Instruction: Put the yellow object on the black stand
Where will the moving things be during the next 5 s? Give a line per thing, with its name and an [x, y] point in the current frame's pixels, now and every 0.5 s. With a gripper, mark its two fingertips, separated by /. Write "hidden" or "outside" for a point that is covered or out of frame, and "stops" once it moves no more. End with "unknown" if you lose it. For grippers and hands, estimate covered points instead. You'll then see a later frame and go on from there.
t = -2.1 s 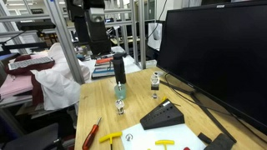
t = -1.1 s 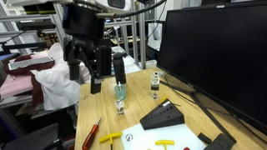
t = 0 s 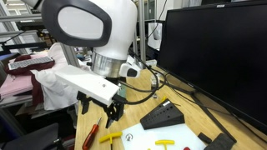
gripper: [109, 126]/[86, 114] [108, 126]/[86, 115] [114, 124]/[91, 122] [115, 126]/[93, 125] [122, 124]/[101, 125] [119, 131]/[99, 132] [117, 133]/[97, 136] [117, 133]/[97, 137] [118, 138]/[98, 142] stops

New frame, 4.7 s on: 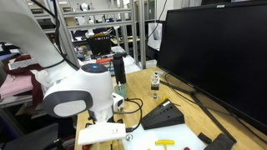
yellow T-handle hex key: [111, 140] [112, 140] [114, 140] [115, 139] [115, 136] [115, 133] [122, 119] [132, 100] [142, 93] [147, 89] [150, 80]
gripper: [118, 137]/[97, 141] [117, 139]/[97, 143] [117, 139]/[100, 142] [117, 139]/[105, 141] [117, 138]/[104, 140] [115, 126]/[103, 129] [120, 112]/[109, 116] [132, 95]/[121, 99] [145, 80]/[134, 84] [145, 81]/[134, 84] [149, 72]/[137, 74]

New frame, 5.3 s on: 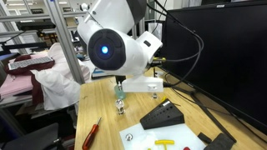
yellow T-handle hex key: [154, 72] [158, 77] [159, 77] hidden hidden hidden hidden hidden hidden hidden hidden
gripper: [155, 65]/[143, 67] [157, 70]/[146, 69] [157, 70]/[146, 69] [158, 72]/[147, 71] [166, 75]/[154, 73] [170, 80]/[159, 78] [174, 86]/[162, 83] [177, 88]/[165, 85] [178, 89]/[167, 85] [180, 88]/[169, 84] [179, 92]/[168, 88]

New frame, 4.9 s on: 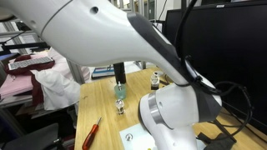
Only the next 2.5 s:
gripper: [179, 92]/[168, 88] [179, 92]/[168, 88] [183, 96]/[165, 89] [185, 100]/[167, 92] [179, 101]/[161, 90] [164, 107]/[149, 95]

